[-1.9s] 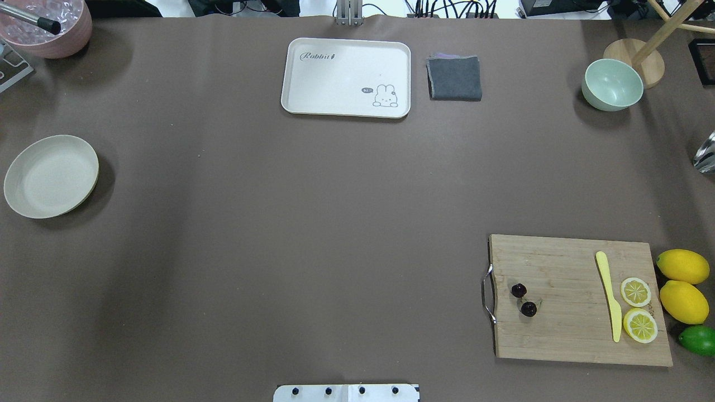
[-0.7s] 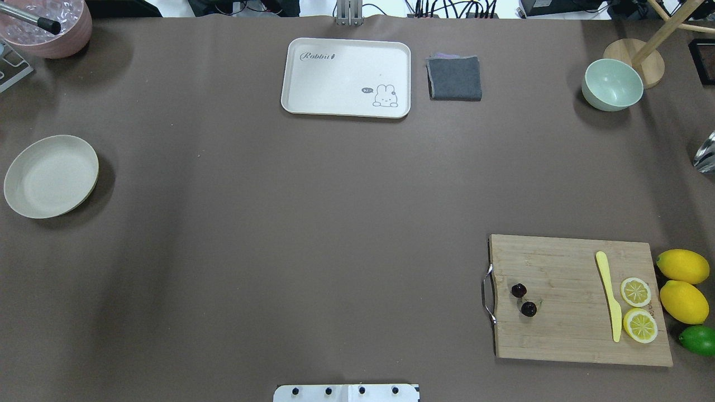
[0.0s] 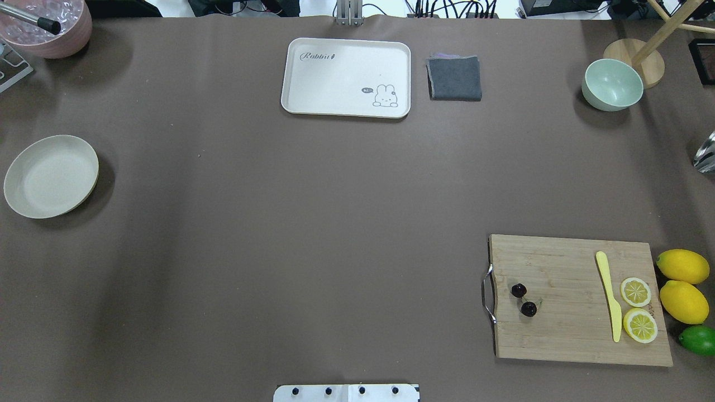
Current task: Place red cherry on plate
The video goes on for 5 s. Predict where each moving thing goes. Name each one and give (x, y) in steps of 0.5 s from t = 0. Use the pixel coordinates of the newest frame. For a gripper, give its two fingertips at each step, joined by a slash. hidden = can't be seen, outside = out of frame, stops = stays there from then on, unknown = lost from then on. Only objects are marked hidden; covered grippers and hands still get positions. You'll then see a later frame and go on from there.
round cream plate: (51, 176) (51, 176) (51, 176) (51, 176) (51, 176) (51, 176) (51, 176) (51, 176) (54, 197) (59, 188) (78, 154)
robot's left gripper: outside outside outside outside outside outside outside/(15, 187) outside/(30, 199) (18, 197)/(28, 198) (19, 186)/(21, 187) (40, 155)/(41, 154)

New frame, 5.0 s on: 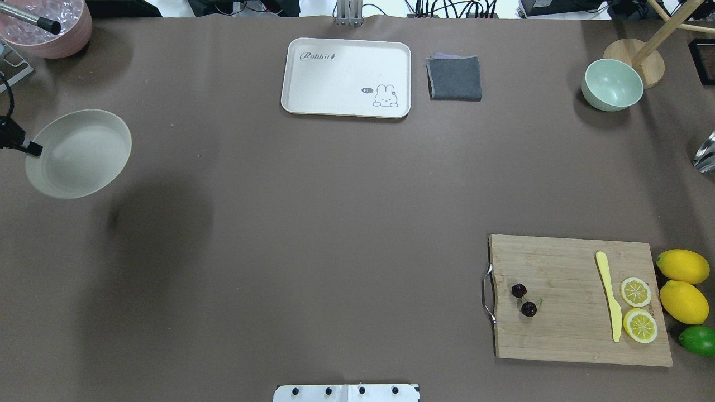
round cream plate: (78, 154) (191, 137) (331, 163) (349, 190) (355, 203) stops
robot's left gripper: (40, 155)/(41, 154) (150, 140)/(152, 139) (282, 174)/(283, 174) (313, 208)/(315, 207) (309, 212)/(312, 211) (279, 208)/(308, 197) (240, 166)/(276, 161) (207, 134)/(244, 134) (194, 133)/(232, 133) stops
robot's right gripper: outside outside outside outside (671, 128)/outside (592, 167)/(635, 171) (545, 224)/(587, 225) (505, 280)/(547, 274) (501, 291)/(541, 284) (508, 289)/(529, 285) (514, 283)/(522, 282)

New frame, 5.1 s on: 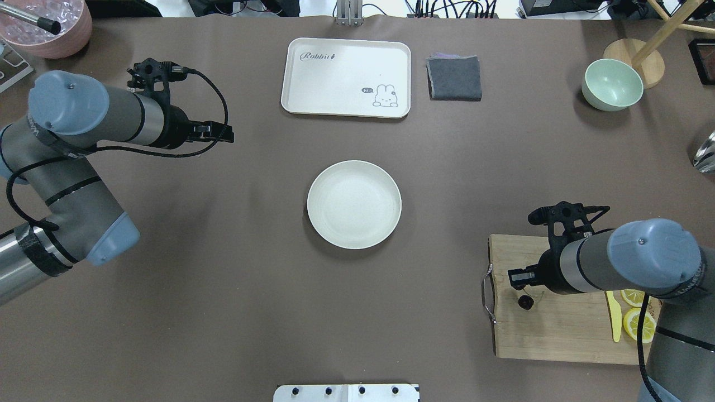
pair of dark red cherries: (523, 294) (483, 267) (397, 224) (361, 204) stops
robot's left gripper: (194, 137)/(232, 138) (194, 138)/(232, 138) (185, 140)/(222, 141) (165, 144)/(202, 145) (148, 140)/(185, 141) (40, 116)/(79, 123) outside outside outside outside outside
robot's right gripper: (514, 279)/(522, 278) (478, 252)/(485, 251) (390, 209)/(397, 209) (353, 189)/(360, 189) (338, 182)/(365, 183) (352, 165)/(397, 168) (465, 153)/(517, 153) (615, 130)/(668, 122) (712, 117)/outside outside outside

